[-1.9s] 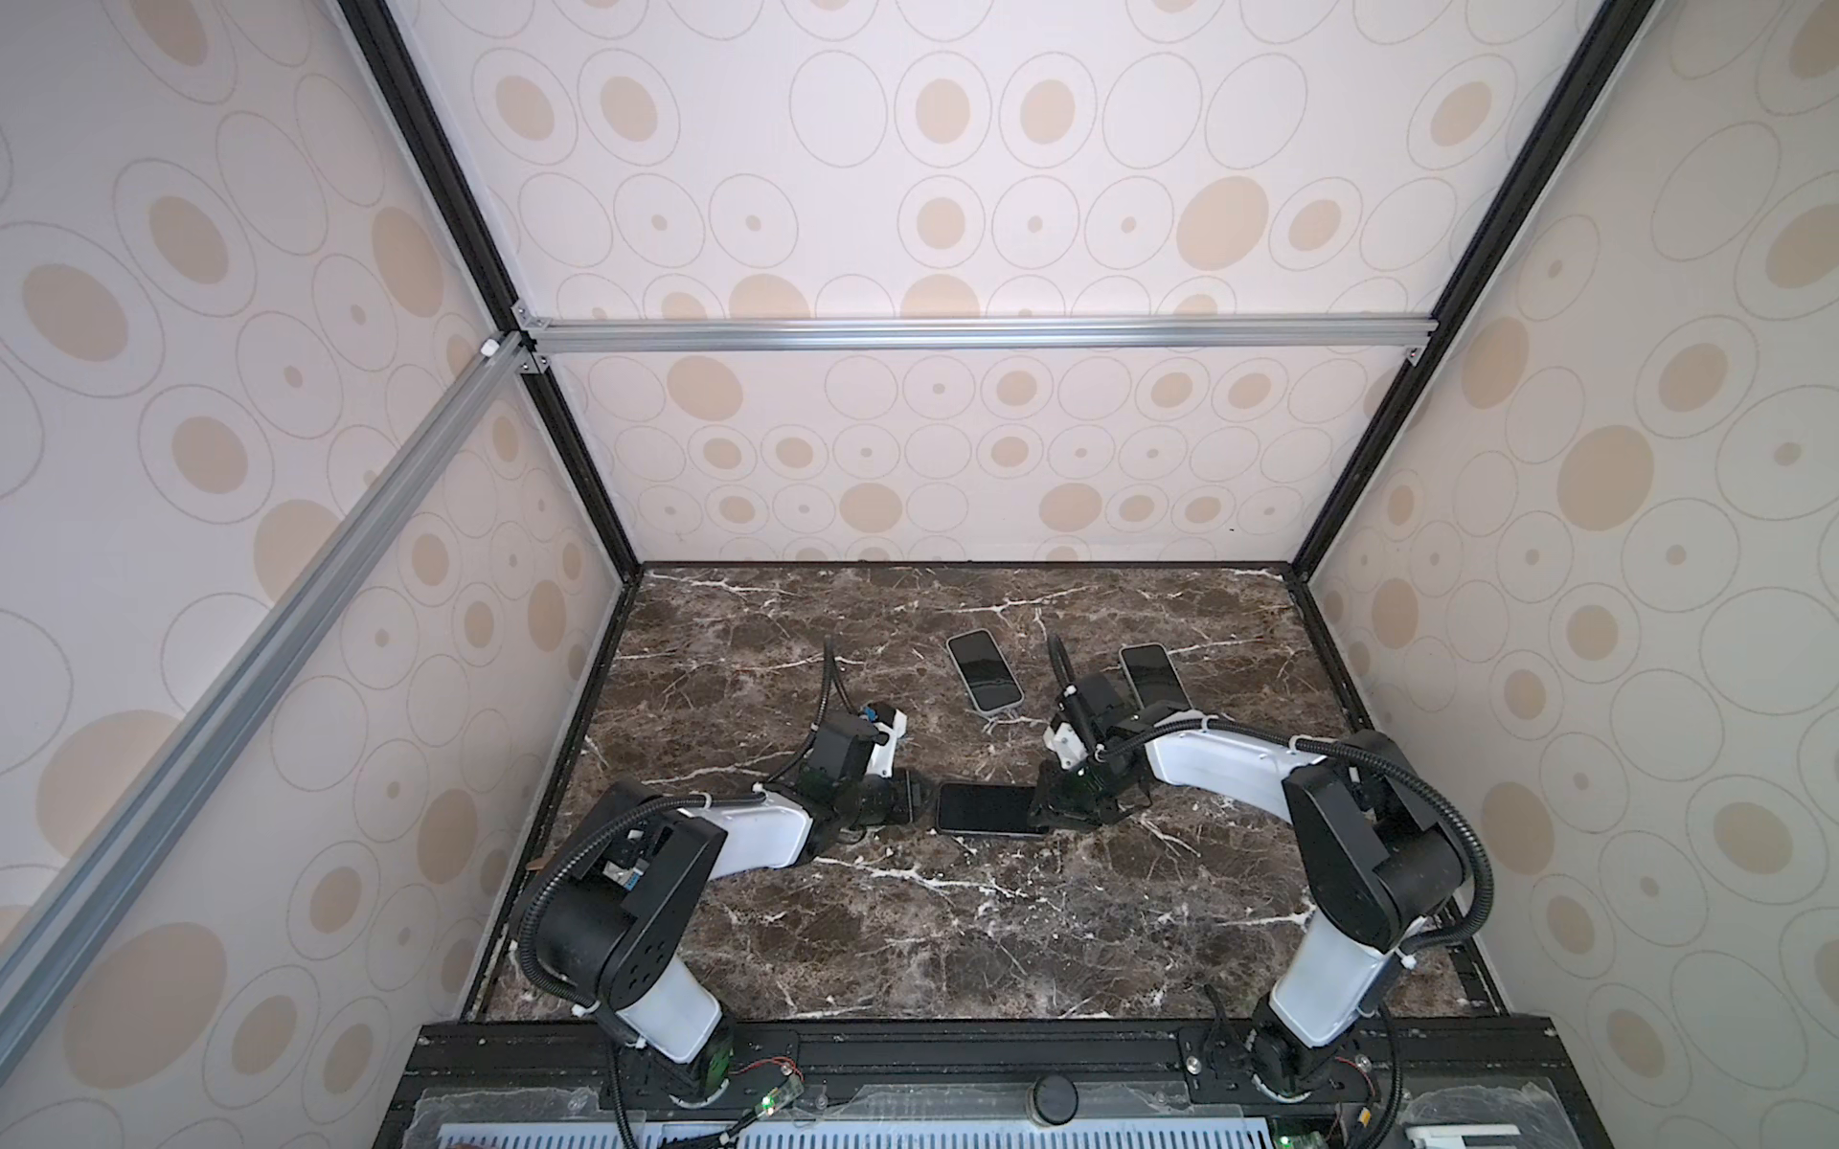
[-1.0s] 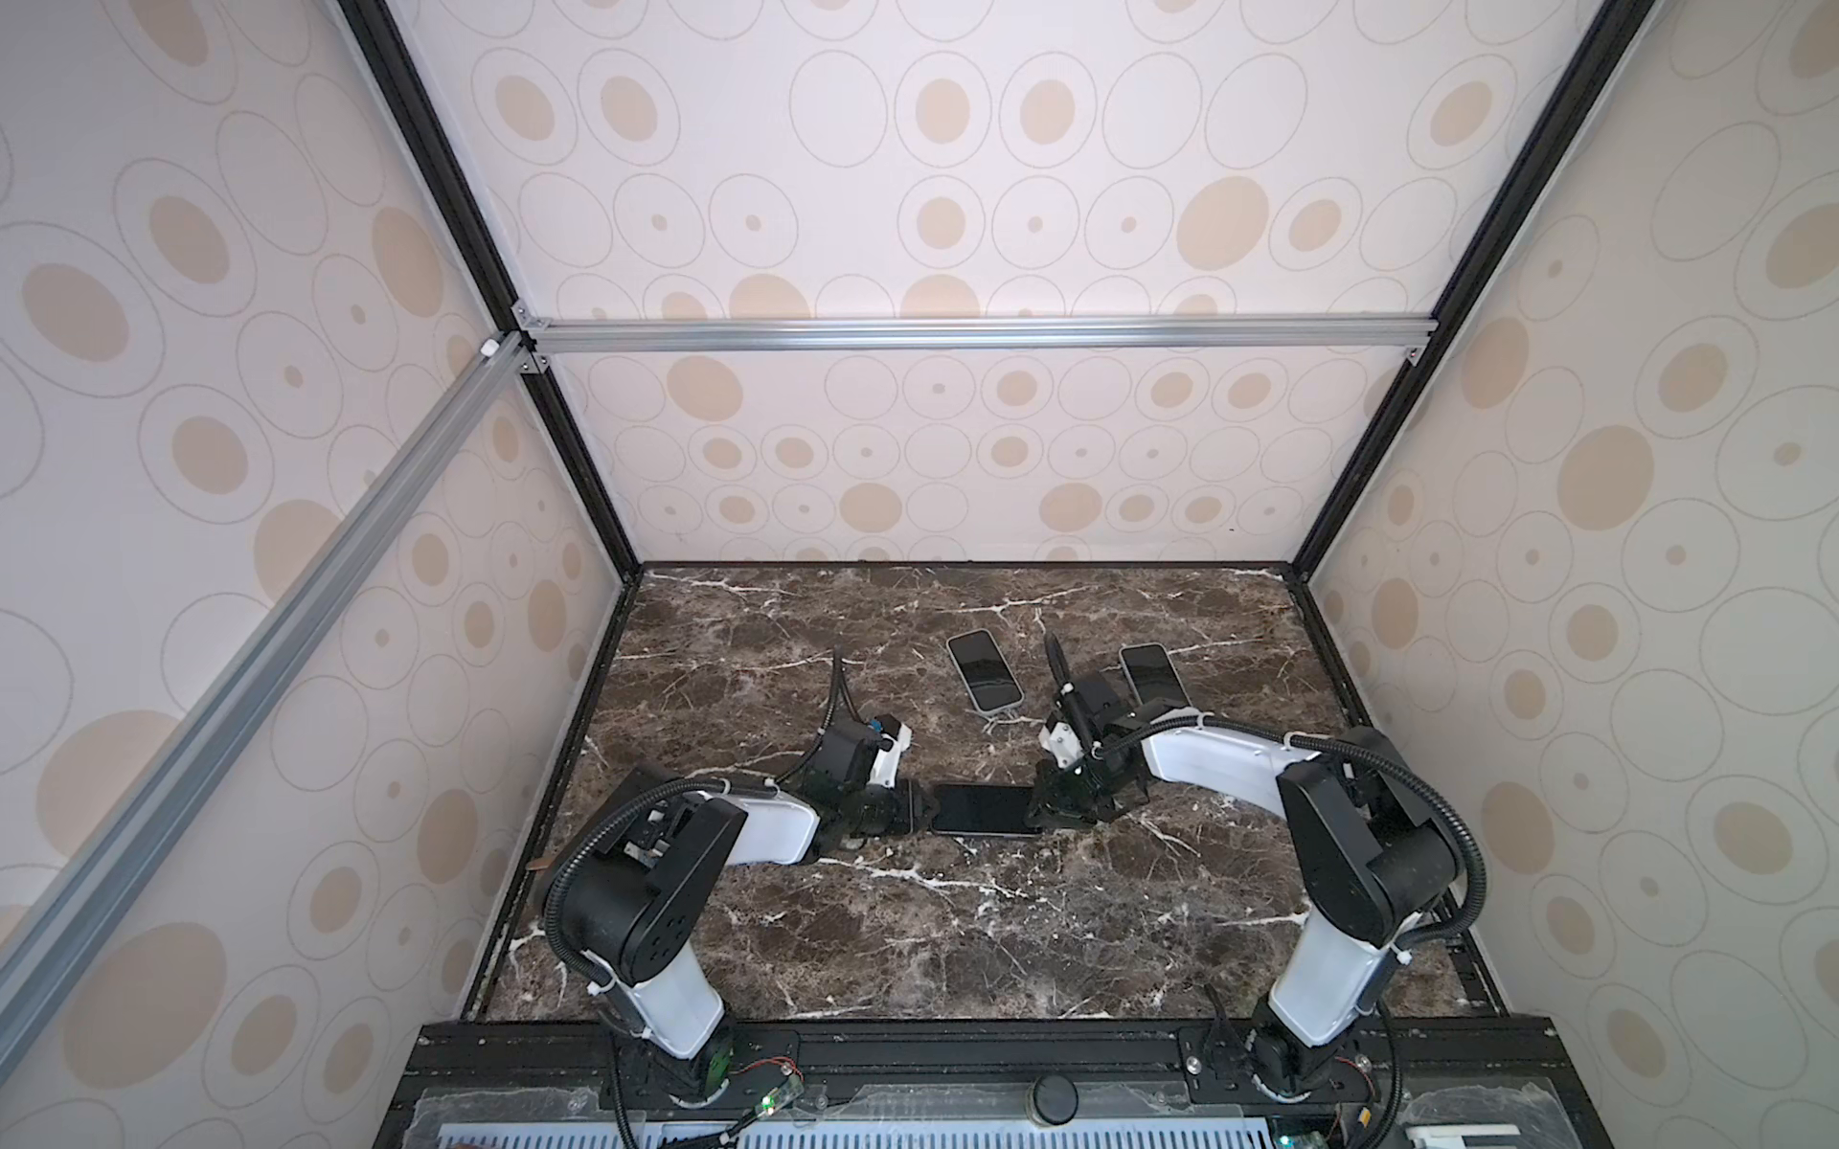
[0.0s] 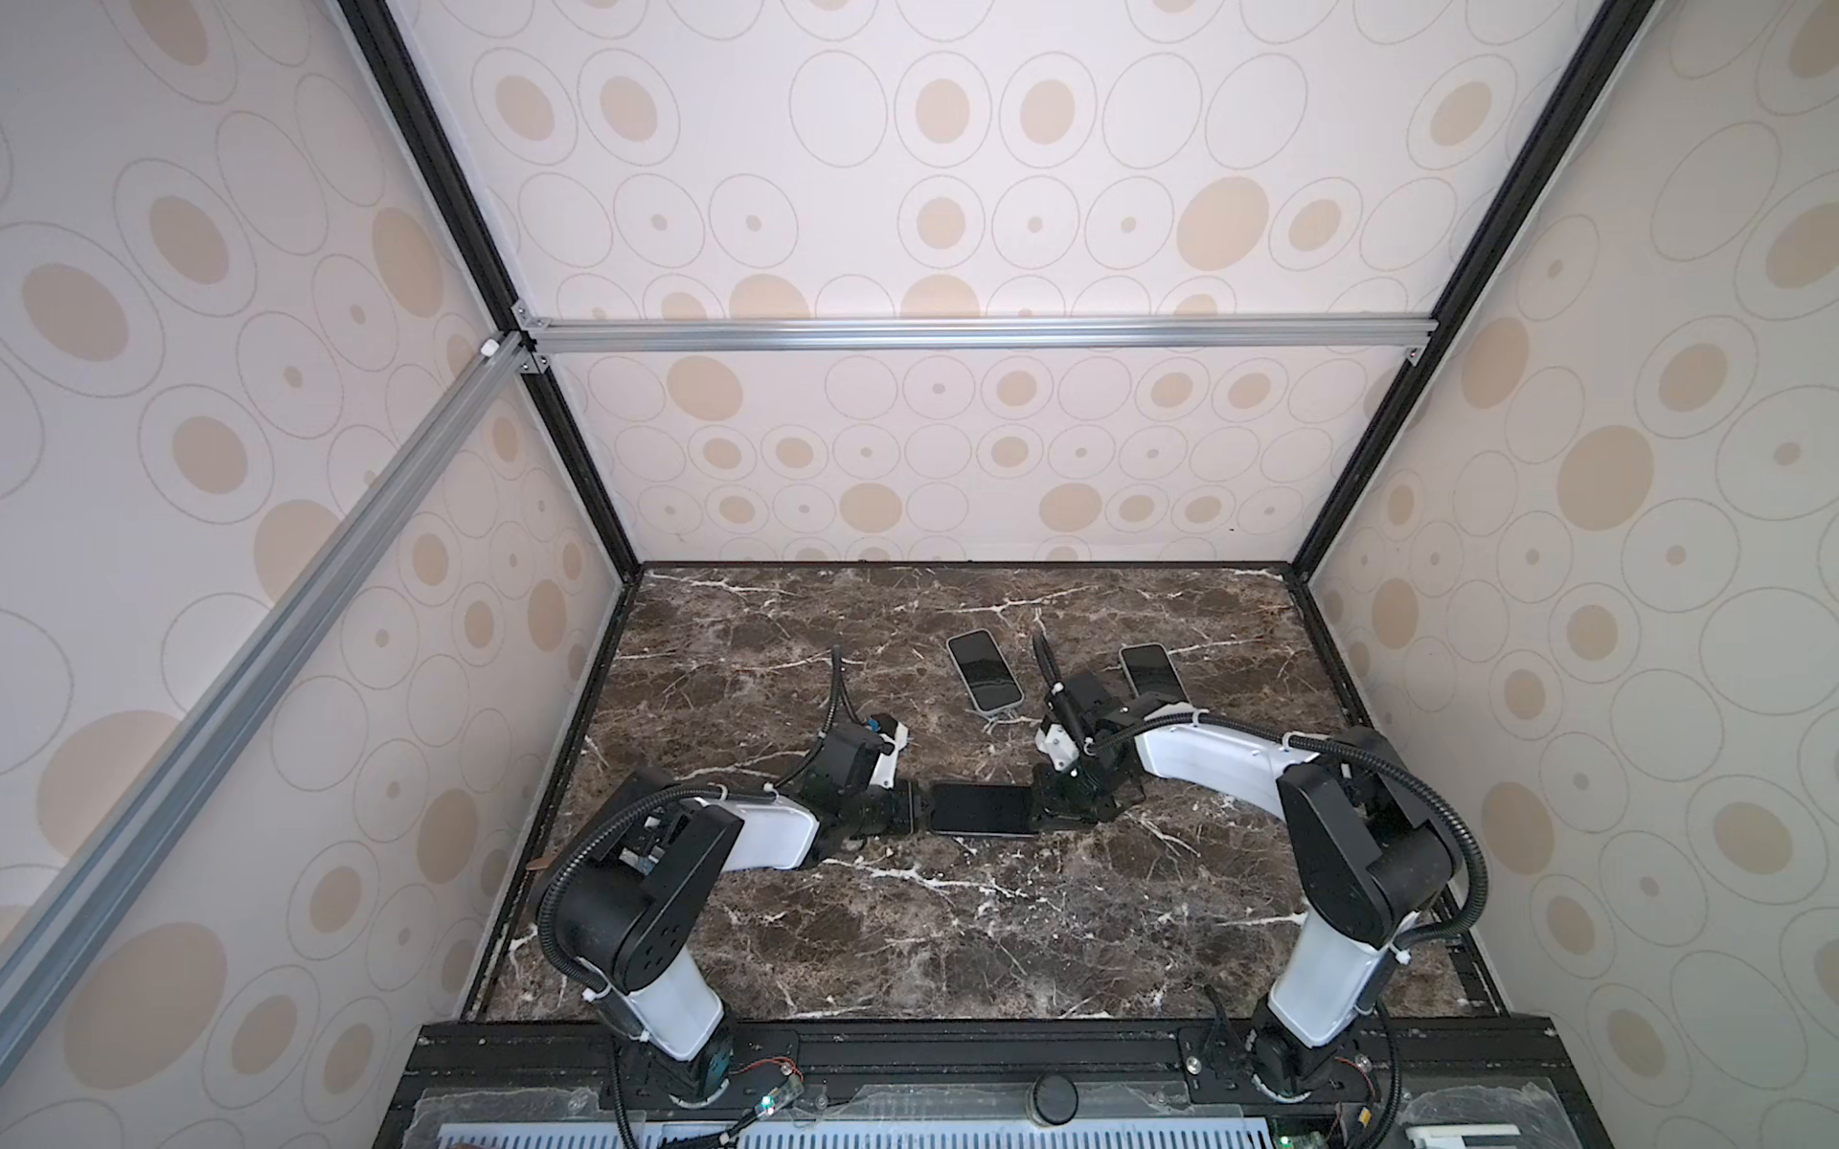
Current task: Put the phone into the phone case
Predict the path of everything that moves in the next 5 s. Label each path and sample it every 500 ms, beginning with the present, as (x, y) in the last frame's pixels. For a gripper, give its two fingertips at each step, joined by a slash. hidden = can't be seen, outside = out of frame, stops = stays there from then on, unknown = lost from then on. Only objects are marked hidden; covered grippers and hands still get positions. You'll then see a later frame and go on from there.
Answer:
robot's left gripper: (929, 805)/(935, 805) (929, 805)/(935, 805) (930, 806)/(935, 805) (929, 807)/(935, 806) (931, 807)/(937, 806) (928, 805)/(934, 804) (936, 784)/(943, 783) (934, 795)/(941, 794) (934, 795)/(941, 795) (933, 791)/(939, 791) (903, 709)/(915, 711)
robot's right gripper: (1031, 826)/(1043, 827) (1033, 828)/(1040, 829) (1034, 835)/(1041, 836) (1034, 836)/(1041, 836) (1031, 838)/(1043, 836) (1033, 833)/(1051, 829) (1045, 801)/(1057, 801) (1034, 797)/(1040, 797) (1038, 802)/(1040, 802) (1031, 799)/(1038, 797) (1001, 767)/(1029, 749)

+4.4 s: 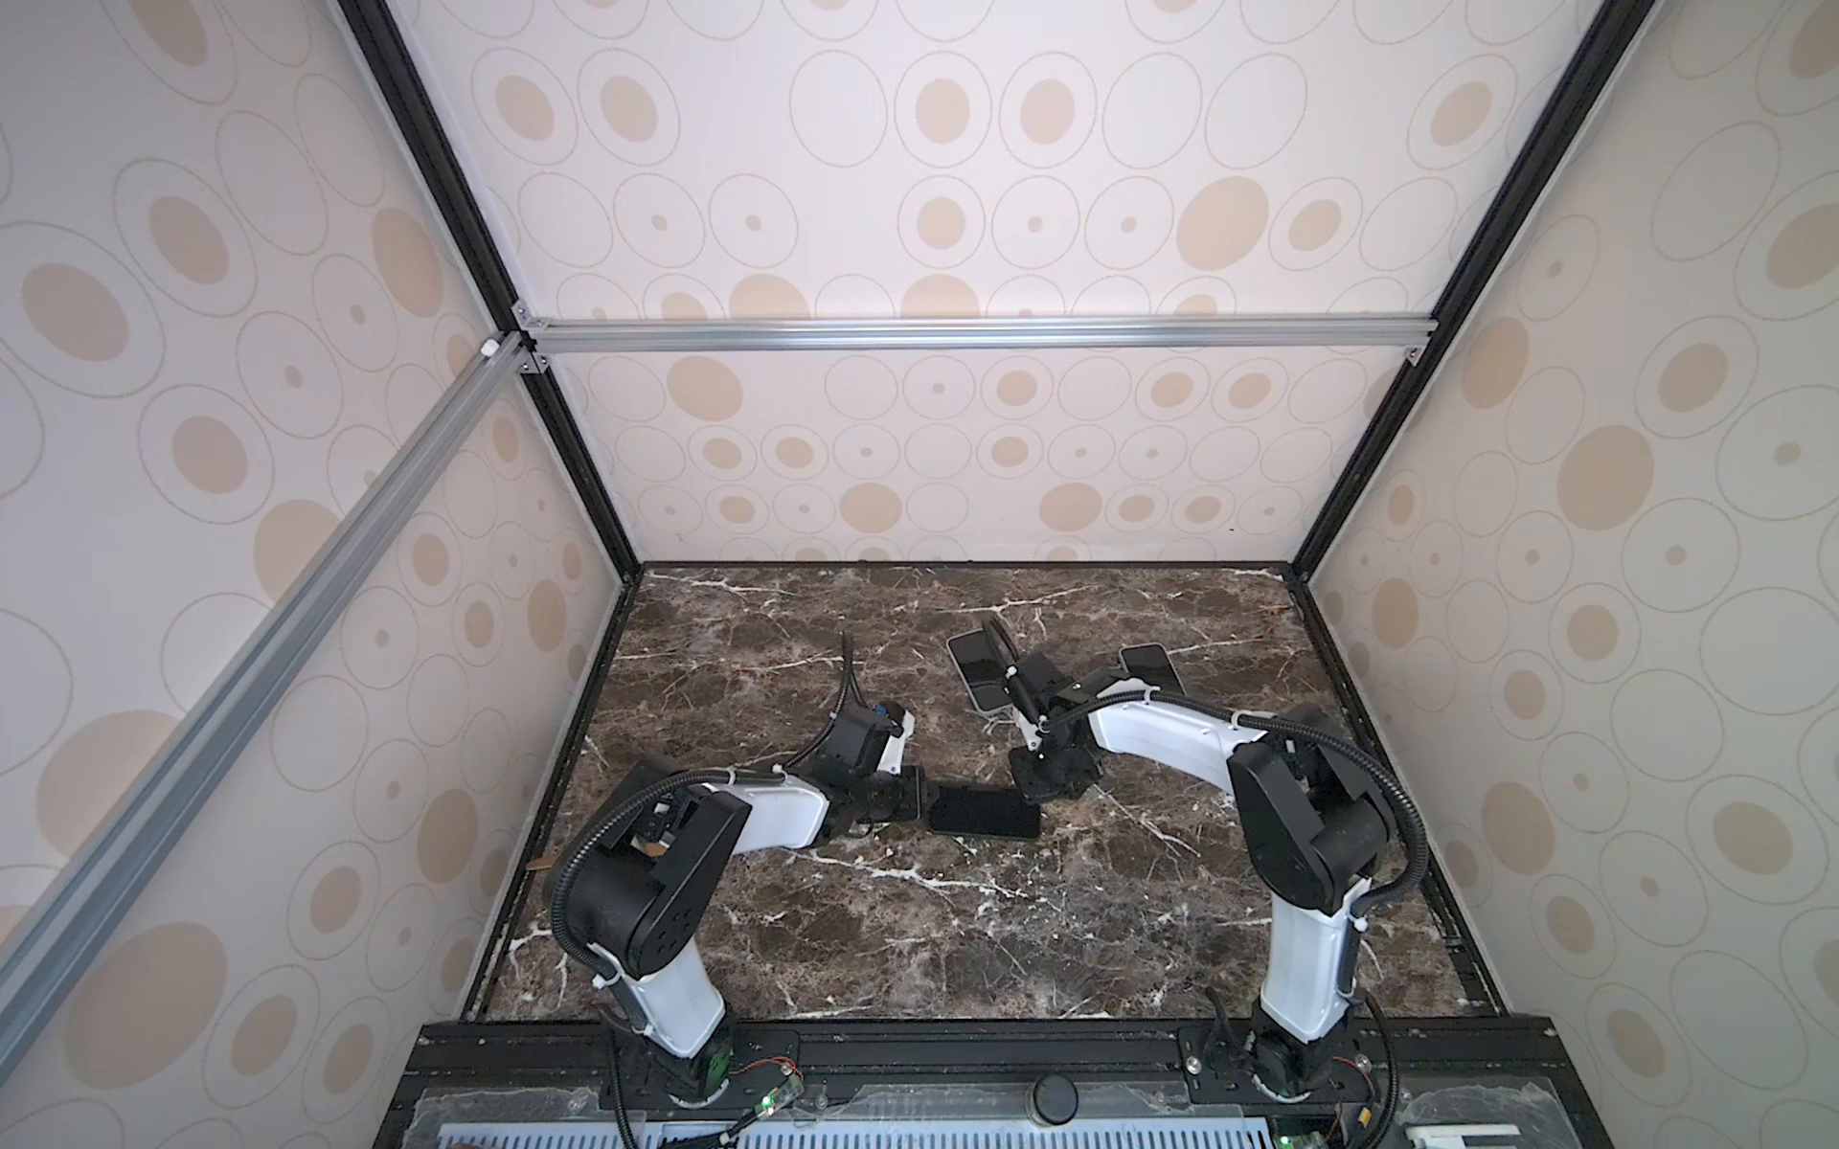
black smartphone: (983, 810) (983, 810) (983, 810) (983, 810) (984, 810) (1023, 796) (1067, 758) (1085, 728) stops
black phone case: (983, 810) (983, 810) (983, 810) (983, 810) (984, 810) (1023, 796) (1067, 758) (1085, 728) stops
robot's left gripper: (934, 795)/(941, 795) (911, 725)/(921, 725) (854, 697)/(895, 723) (845, 714)/(895, 757) (846, 715)/(896, 758) (848, 717)/(897, 759) (851, 718)/(900, 760) (849, 718)/(898, 758) (811, 674)/(872, 695) (697, 709)/(758, 703) (694, 709)/(753, 705)
robot's right gripper: (1033, 799)/(1038, 798) (1014, 778)/(1034, 767) (983, 800)/(1005, 751) (979, 827)/(987, 767) (981, 841)/(987, 781) (1004, 826)/(1026, 781) (1068, 780)/(1111, 761) (1058, 733)/(1111, 726) (1058, 694)/(1120, 690) (1182, 691)/(1256, 693) (1153, 742)/(1219, 732)

